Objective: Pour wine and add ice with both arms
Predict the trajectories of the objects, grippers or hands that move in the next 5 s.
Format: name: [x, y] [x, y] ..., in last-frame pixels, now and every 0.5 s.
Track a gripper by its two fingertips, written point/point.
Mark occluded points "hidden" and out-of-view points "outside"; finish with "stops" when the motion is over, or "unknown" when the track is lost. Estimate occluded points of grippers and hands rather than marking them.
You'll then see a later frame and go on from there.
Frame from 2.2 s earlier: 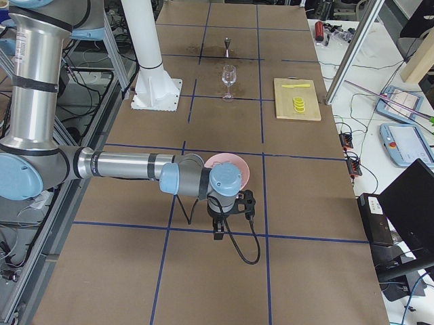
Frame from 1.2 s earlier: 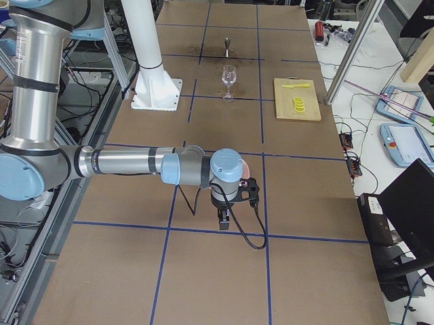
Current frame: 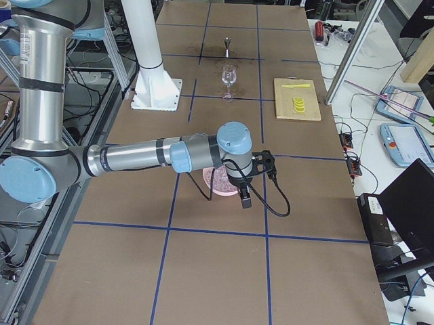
robot's left gripper: outside [254, 1]/[247, 6] [249, 16]/[243, 21] [239, 29]/[234, 35] [232, 35]/[228, 42] [230, 41]/[226, 47] [230, 44]/[227, 51] stops

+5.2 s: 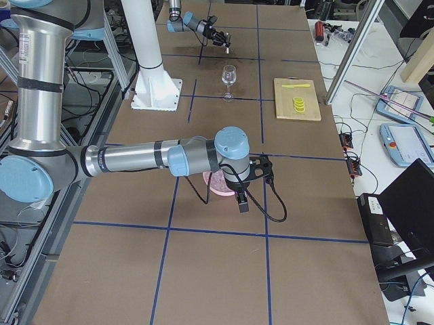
steel jigger: [227, 44] [227, 43] [227, 42] [228, 43] [229, 48] [230, 52] [229, 53] [228, 54] stops
robot's left gripper: [230, 46]/[229, 47] [228, 44]/[226, 45] [225, 45]/[222, 46] [232, 47]/[229, 48] [235, 54]/[232, 55] [232, 58]/[229, 59] [230, 61]/[227, 62] [229, 62]/[225, 63] [229, 62]/[225, 64] [228, 61]/[224, 62] [226, 60]/[223, 61]

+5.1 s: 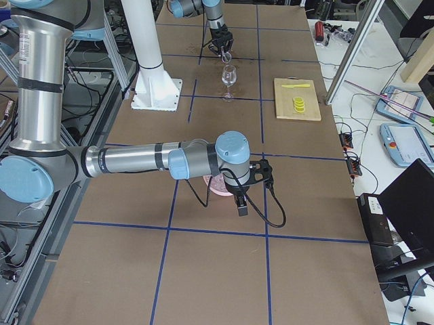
steel jigger: [225, 55] [225, 55] [225, 55] [225, 56] [226, 57] [226, 55] [226, 48] [226, 42] [227, 39] [229, 36] [230, 33]
robot's left gripper: [226, 59]/[222, 61] [225, 58]/[222, 59] [225, 58]/[221, 59] [225, 56]/[222, 58] [226, 55]/[222, 57] [226, 56]/[223, 57] [226, 52]/[222, 54] [227, 46]/[223, 47] [229, 41]/[226, 42] [229, 40]/[226, 42] [232, 38]/[229, 39]

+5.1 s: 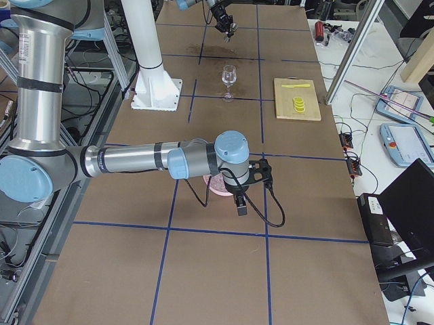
steel jigger: [231, 32] [233, 32] [234, 34] [232, 39] [229, 44] [227, 47] stops
robot's left gripper: [233, 37]/[230, 39] [238, 34]/[237, 36] [236, 37]/[235, 38] [233, 43]/[232, 45] [230, 49]/[230, 50] [230, 50]/[229, 51] [230, 49]/[229, 52] [230, 44]/[227, 51] [232, 37]/[230, 44] [233, 33]/[230, 40] [235, 31]/[230, 38]

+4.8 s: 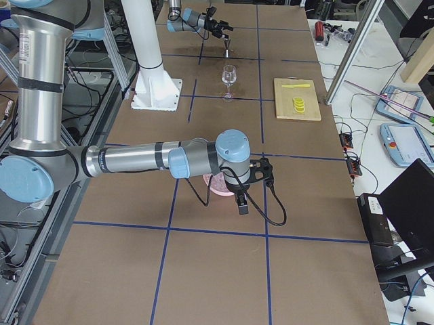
robot's left gripper: [233, 31]/[229, 38] [240, 30]/[234, 38] [254, 23]/[247, 34] [268, 6]/[260, 17] outside outside outside stops
robot's right gripper: [238, 187]/[243, 210] [238, 188]/[243, 210] [238, 188]/[243, 211] [237, 188]/[242, 211] [237, 189]/[242, 212] [236, 190]/[241, 213] [236, 190]/[241, 213] [239, 184]/[242, 207] [241, 162]/[242, 183] [231, 159]/[232, 177] [224, 163]/[226, 178]

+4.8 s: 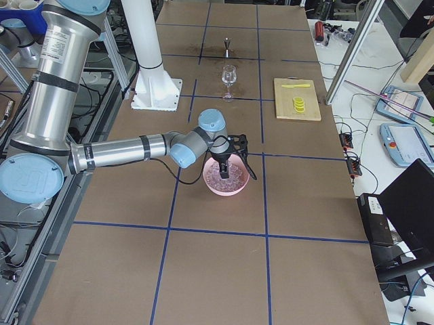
clear ice cube: [224, 181] [224, 181] [224, 181] [224, 181] [224, 181] [224, 180] [224, 179] [230, 156] [237, 132] [238, 107] [234, 81]
robot's right gripper: [226, 161]/[227, 178] [224, 166]/[225, 180] [224, 170]/[226, 183] [224, 171]/[225, 182] [224, 172]/[225, 183] [224, 174]/[225, 183] [224, 175]/[225, 180] [227, 160]/[228, 165] [236, 132]/[237, 137] [238, 96]/[238, 100] [232, 73]/[232, 77]

